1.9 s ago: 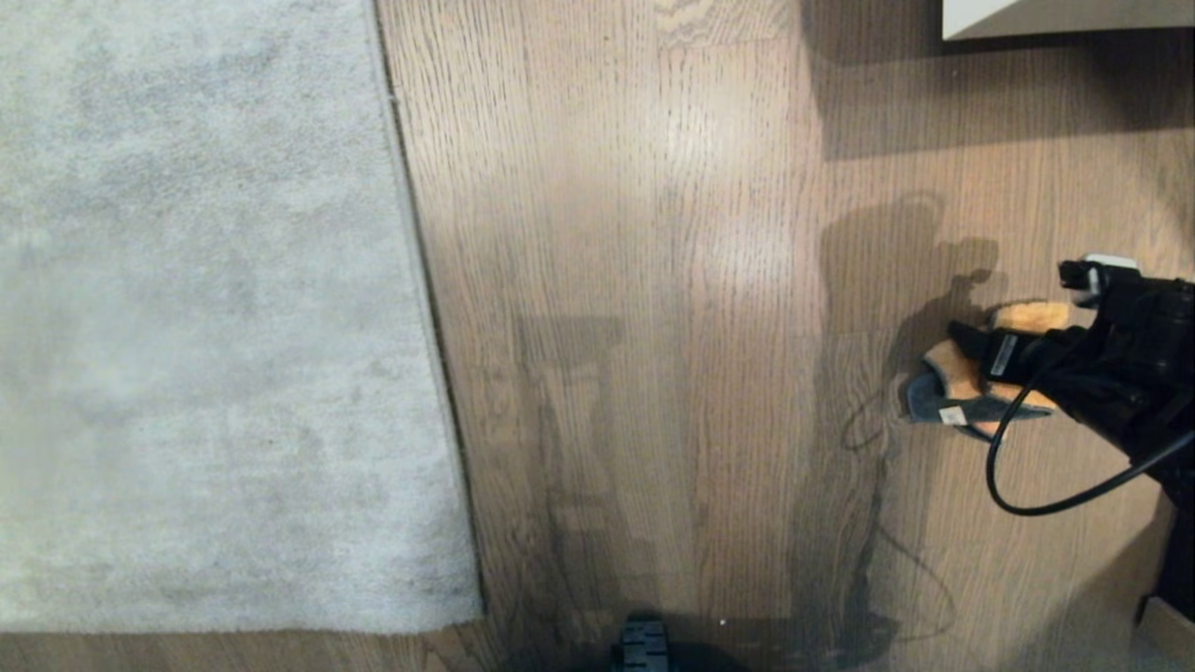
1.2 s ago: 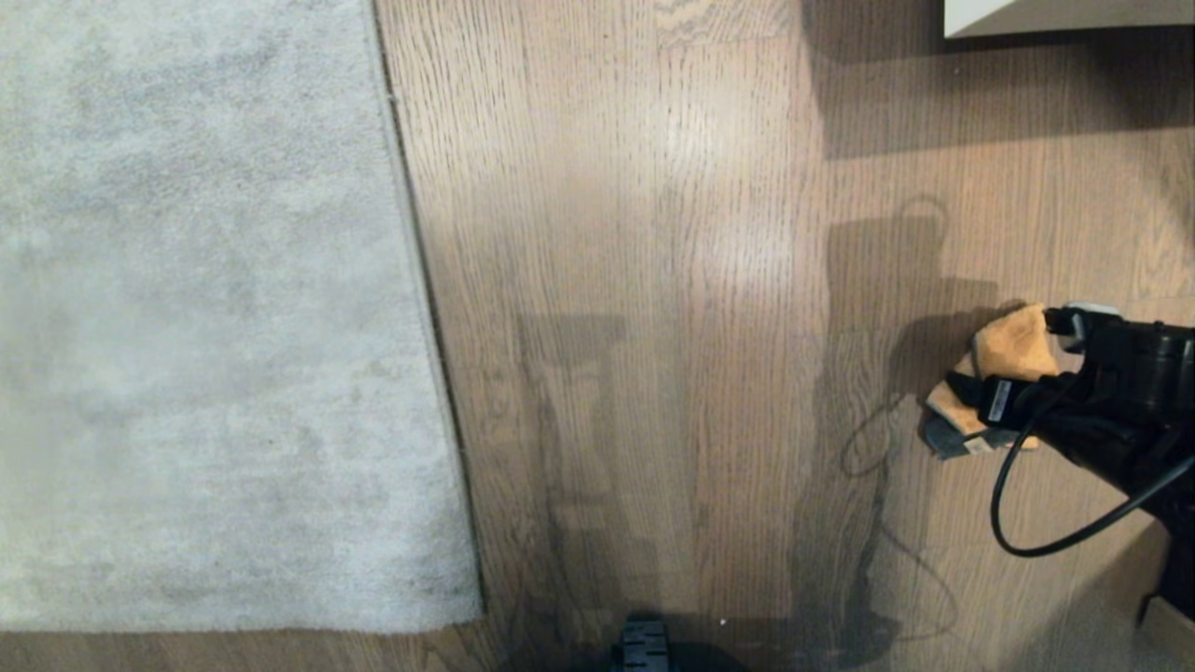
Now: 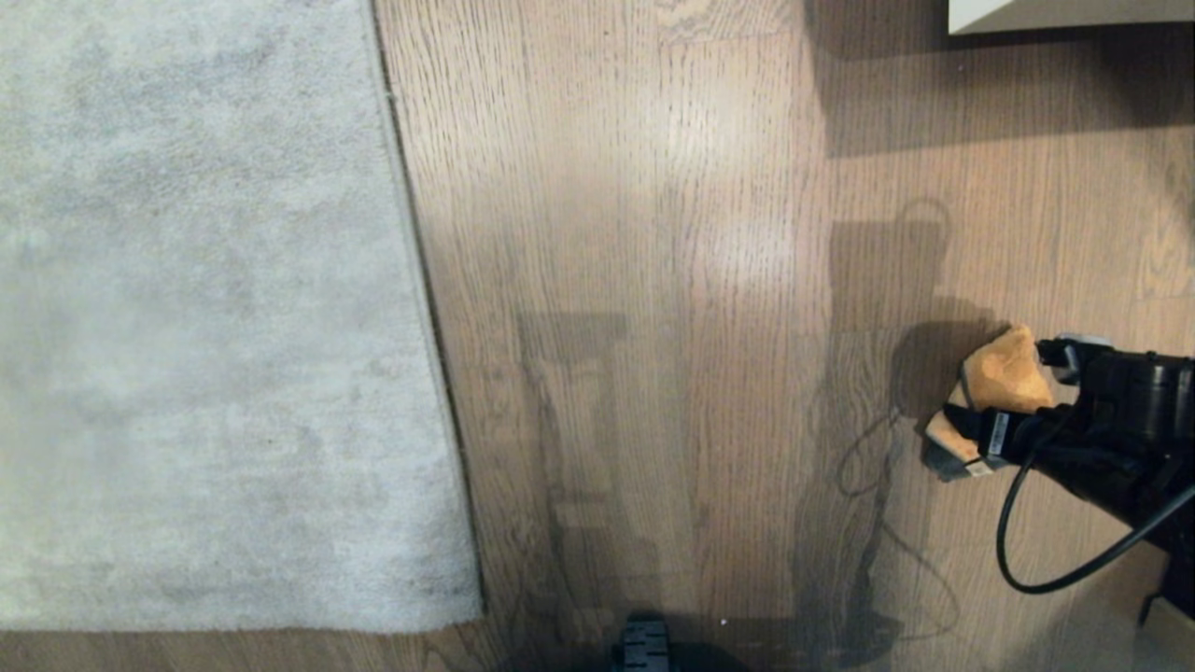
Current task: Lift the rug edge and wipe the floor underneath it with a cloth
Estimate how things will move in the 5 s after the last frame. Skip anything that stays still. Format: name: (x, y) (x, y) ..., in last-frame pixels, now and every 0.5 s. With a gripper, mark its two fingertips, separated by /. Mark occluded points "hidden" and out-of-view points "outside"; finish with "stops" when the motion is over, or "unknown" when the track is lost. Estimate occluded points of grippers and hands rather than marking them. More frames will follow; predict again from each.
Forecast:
orange and gray cloth: (988, 401) (988, 401) (988, 402) (990, 403) (993, 402) (1007, 392) (1031, 381) (1065, 362) (1104, 350) (1133, 370) (1145, 448)
robot's right gripper: (959, 409)/(1056, 425) (957, 411)/(1054, 426) (954, 410)/(1050, 425) (973, 413)/(1021, 420) (995, 411)/(1010, 414) (1004, 405)/(1020, 408) (1029, 396)/(1046, 399) (1063, 372)/(1082, 375) (1100, 358)/(1120, 362) (1137, 369)/(1158, 373) (1176, 418)/outside

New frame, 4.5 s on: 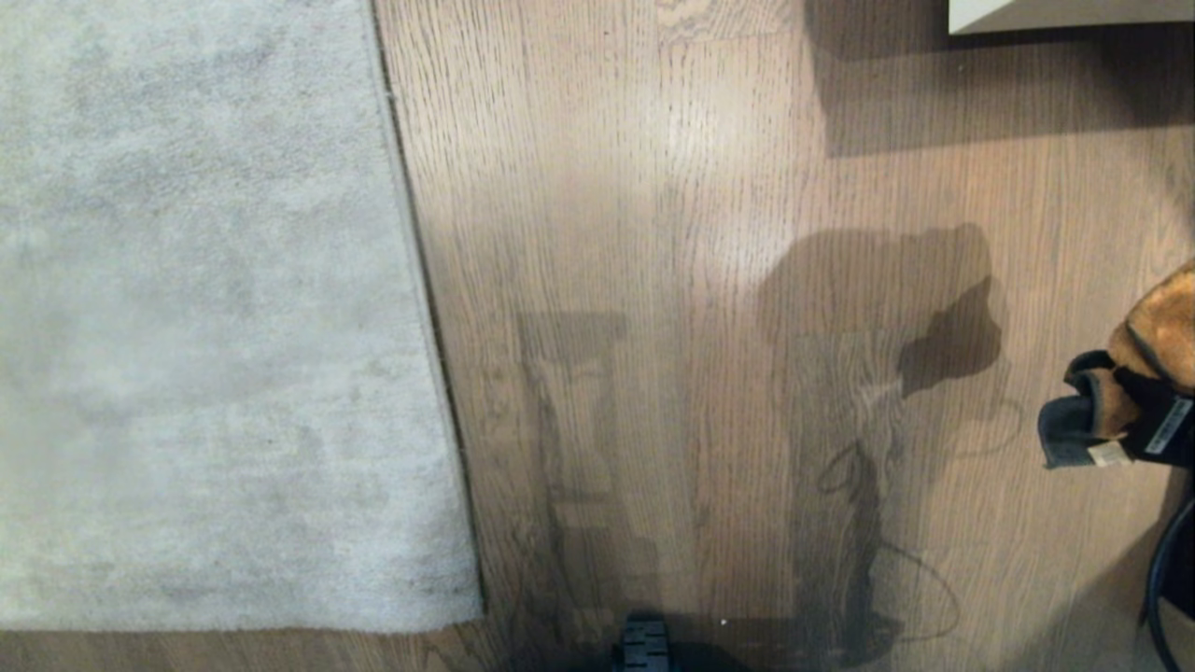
orange and gray cloth: (1135, 371) (1146, 454) (1153, 512) (1159, 569) (1164, 621) (1156, 644) (1159, 659) stops
robot's right gripper: (1139, 371)/(1161, 374) (1179, 423)/outside outside outside outside outside outside outside stops

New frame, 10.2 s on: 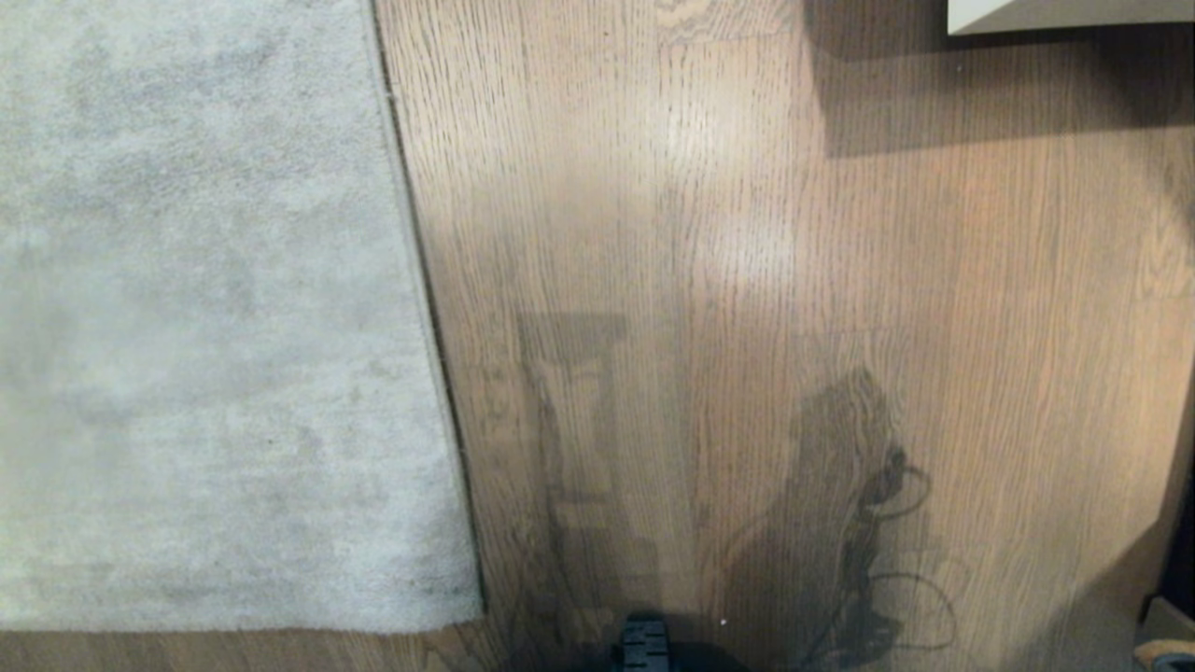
light gray rug: (215, 327) (215, 300) (215, 279) stops

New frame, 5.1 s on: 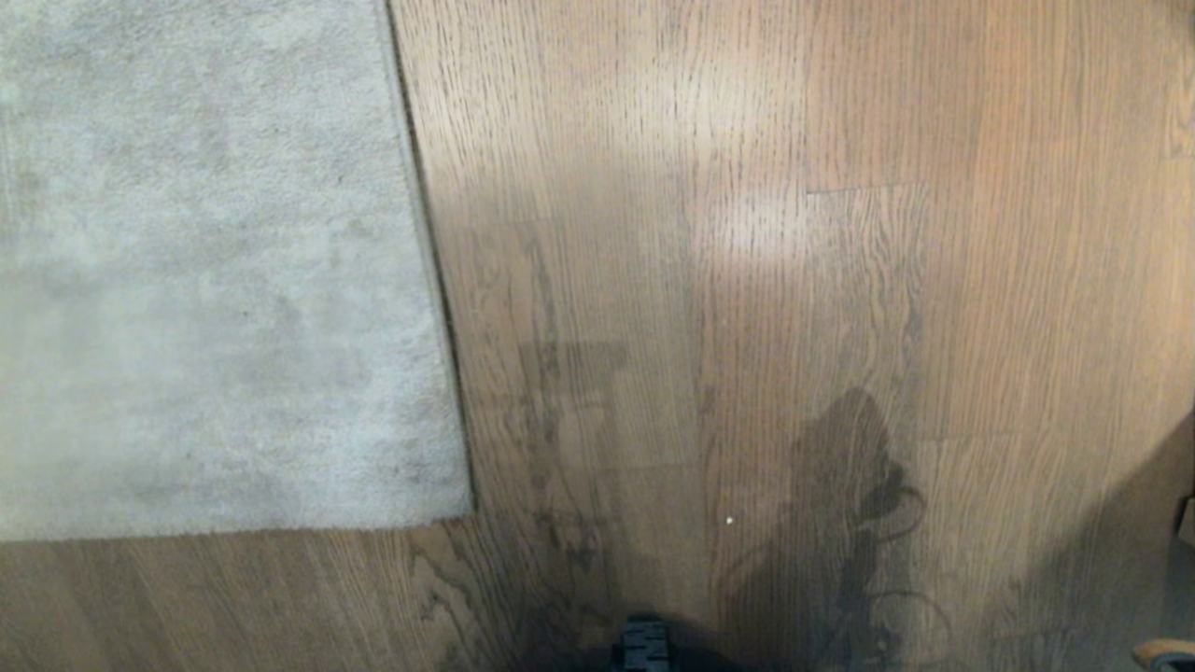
robot's left gripper: outside outside (256, 611)/(259, 611) (313, 563)/(315, 563) (336, 556)/(338, 557) (366, 520)/(368, 520) (402, 478)/(423, 480) (399, 425)/(462, 429) (396, 417)/(477, 428) (388, 409)/(472, 429) (379, 403)/(463, 428)

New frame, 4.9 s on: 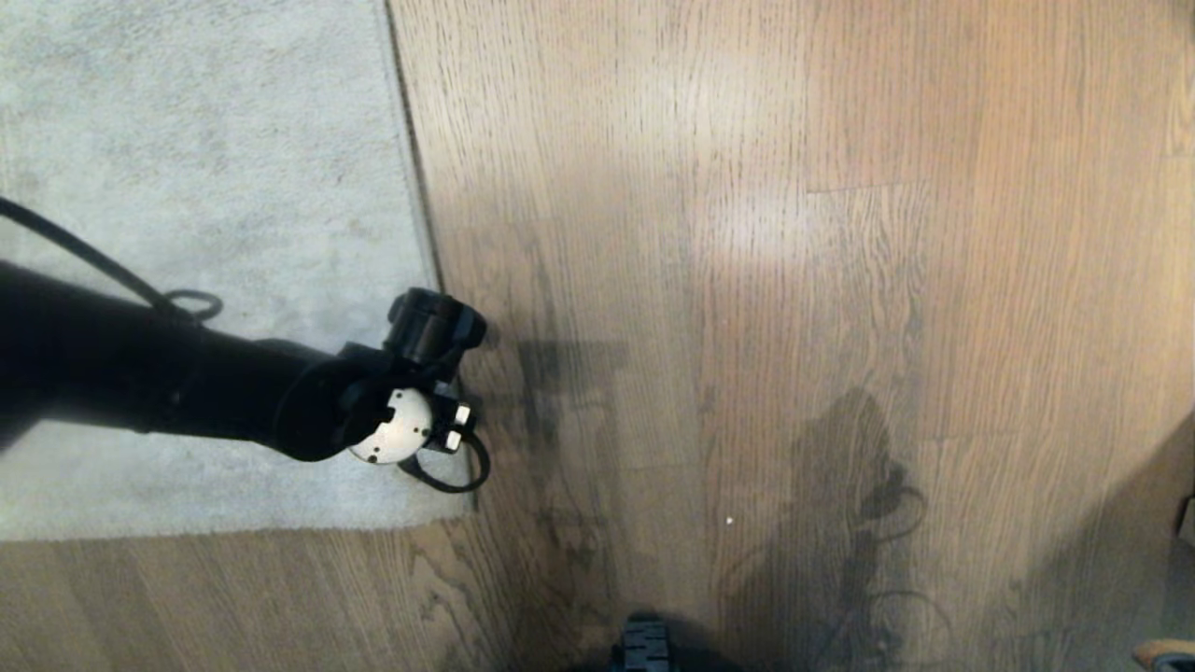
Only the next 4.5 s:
robot's left gripper: (382, 405)/(466, 428) (368, 398)/(452, 426) (347, 389)/(434, 422) (316, 384)/(409, 419) (296, 359)/(391, 395) (298, 316)/(395, 351) (290, 304)/(388, 339) (296, 353)/(391, 395) (293, 383)/(387, 430) (299, 399)/(390, 451)

